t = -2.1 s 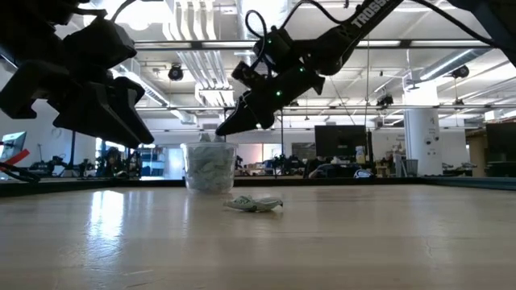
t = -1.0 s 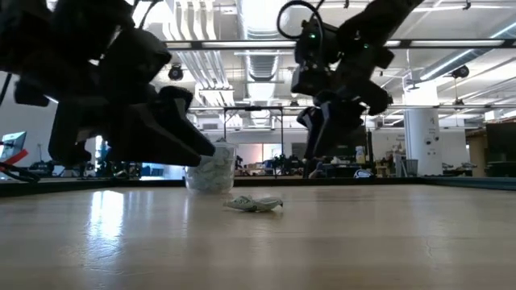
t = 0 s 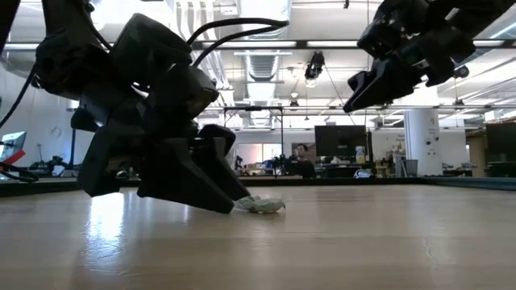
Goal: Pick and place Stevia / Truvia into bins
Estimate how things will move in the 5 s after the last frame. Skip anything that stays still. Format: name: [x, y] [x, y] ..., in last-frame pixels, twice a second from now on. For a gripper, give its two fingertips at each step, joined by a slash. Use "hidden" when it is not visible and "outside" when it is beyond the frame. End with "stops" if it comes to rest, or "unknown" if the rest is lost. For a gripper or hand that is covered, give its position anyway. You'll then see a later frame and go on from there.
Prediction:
green and white sweetener packet: [259, 205] [261, 189] [264, 174] [257, 162] [237, 153] [217, 144] [209, 142] [208, 145] [209, 144] [210, 147] [210, 150]
robot's left gripper: [244, 202]/[231, 210] [236, 208]/[236, 208] [243, 194]/[243, 194] [238, 144]/[238, 144] [198, 105]/[198, 105] [193, 126]/[193, 126] [193, 144]/[193, 144] [192, 143]/[193, 144] [194, 133]/[197, 137] [198, 124]/[202, 127] [215, 132]/[218, 134]

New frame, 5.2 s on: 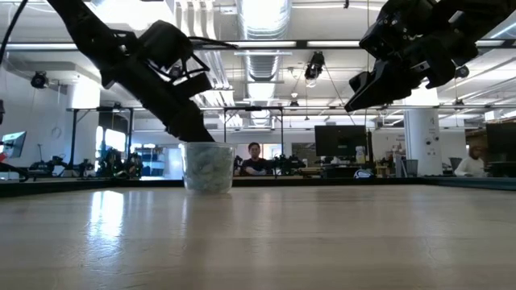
robot's left gripper: [214, 145]/[216, 147] [216, 139]/[218, 140] [222, 101]/[223, 102] [183, 40]/[183, 40] [148, 49]/[147, 47] [139, 64]/[137, 61] [136, 77]/[133, 74] [136, 79]/[133, 77] [134, 80]/[130, 78] [135, 85]/[132, 83] [136, 88]/[132, 86]
robot's right gripper: [350, 108]/[347, 109] [351, 109]/[348, 111] [337, 80]/[333, 82] [352, 44]/[350, 45] [378, 53]/[376, 55] [389, 56]/[385, 59] [403, 52]/[397, 55] [413, 42]/[407, 45] [417, 46]/[412, 50] stops

